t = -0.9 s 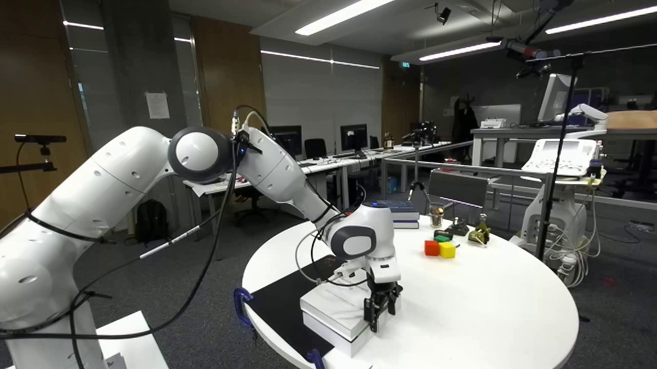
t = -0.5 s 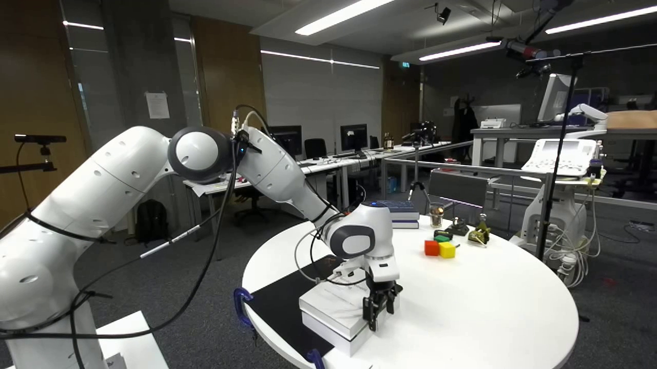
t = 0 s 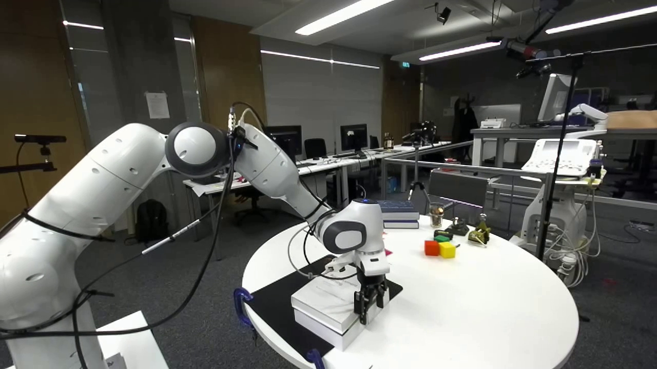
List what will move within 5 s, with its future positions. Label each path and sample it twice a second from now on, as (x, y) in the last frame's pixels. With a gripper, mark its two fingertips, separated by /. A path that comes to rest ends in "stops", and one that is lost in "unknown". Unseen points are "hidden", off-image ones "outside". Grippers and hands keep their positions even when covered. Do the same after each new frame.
white book with title text: (334, 297) (323, 293) (317, 291) (313, 290) (311, 289) (308, 287) (305, 286) stops
thick book with green cover: (338, 313) (328, 309) (322, 306) (318, 304) (316, 302) (313, 301) (310, 300) stops
gripper: (366, 325)/(380, 308) (354, 319)/(369, 304) (340, 317)/(358, 307) (335, 317)/(353, 308) (334, 315)/(352, 307) (331, 311)/(348, 303) (325, 310)/(342, 302) (321, 310)/(338, 304) (348, 286)/(362, 275) (346, 247)/(360, 234) (324, 235)/(335, 223)

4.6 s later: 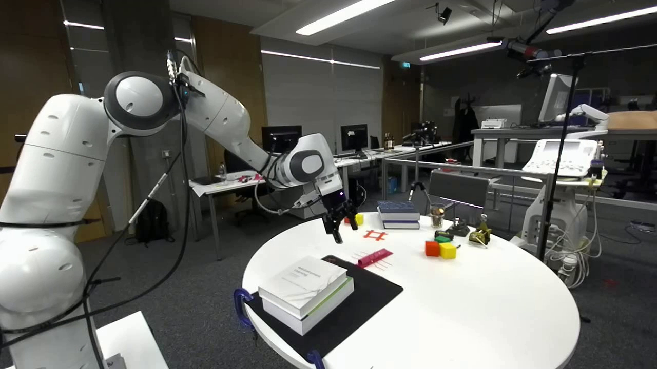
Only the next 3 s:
gripper: (342, 243)/(356, 230) (319, 234)/(329, 222) (299, 225)/(303, 217) (302, 210)/(299, 206) (304, 195)/(299, 193) (302, 188)/(296, 185) (301, 188)/(296, 186)

